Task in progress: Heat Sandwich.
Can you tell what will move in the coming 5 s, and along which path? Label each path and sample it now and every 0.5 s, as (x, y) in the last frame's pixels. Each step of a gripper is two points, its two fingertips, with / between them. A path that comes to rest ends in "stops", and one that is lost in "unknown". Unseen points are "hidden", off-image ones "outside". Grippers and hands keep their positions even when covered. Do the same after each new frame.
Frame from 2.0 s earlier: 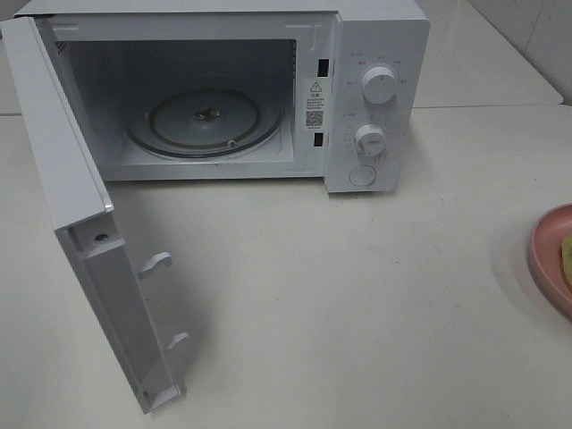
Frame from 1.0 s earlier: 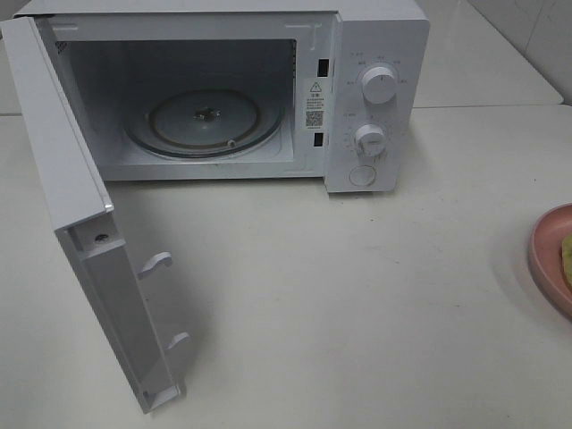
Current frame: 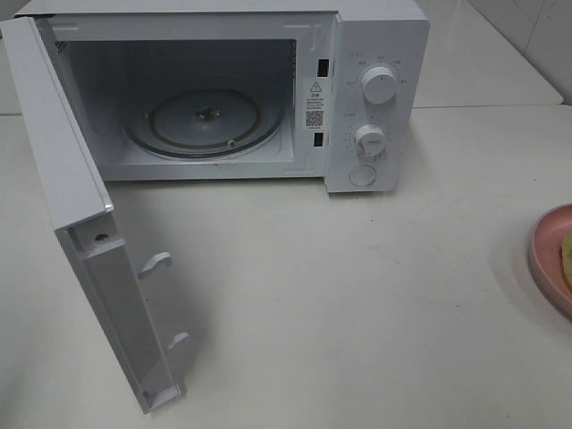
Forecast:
white microwave door: (84, 193) (84, 193) (84, 193) (84, 193) (85, 193) (99, 187) (152, 163) (175, 138) (183, 121) (185, 112) (185, 109)
black robot gripper: outside outside outside outside outside (57, 208)/(54, 148) (134, 202)/(126, 144) (217, 161)/(191, 111) (275, 132)/(237, 90) (314, 114)/(272, 78) (336, 114)/(294, 80)

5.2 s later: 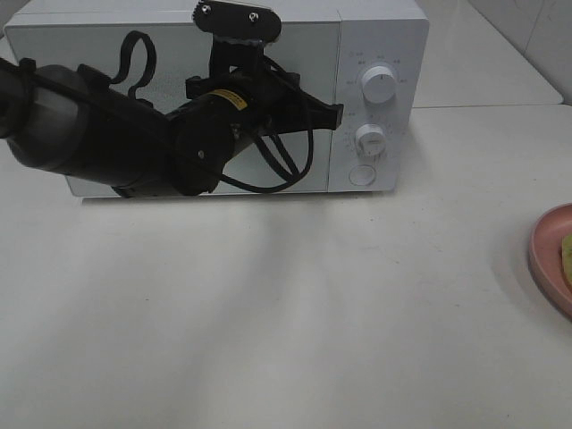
black robot gripper: (341, 114)/(299, 80) (330, 152)/(305, 125) (319, 190)/(311, 169) (308, 228)/(317, 214) (197, 250)/(205, 236) (86, 267)/(96, 252) outside outside outside outside outside

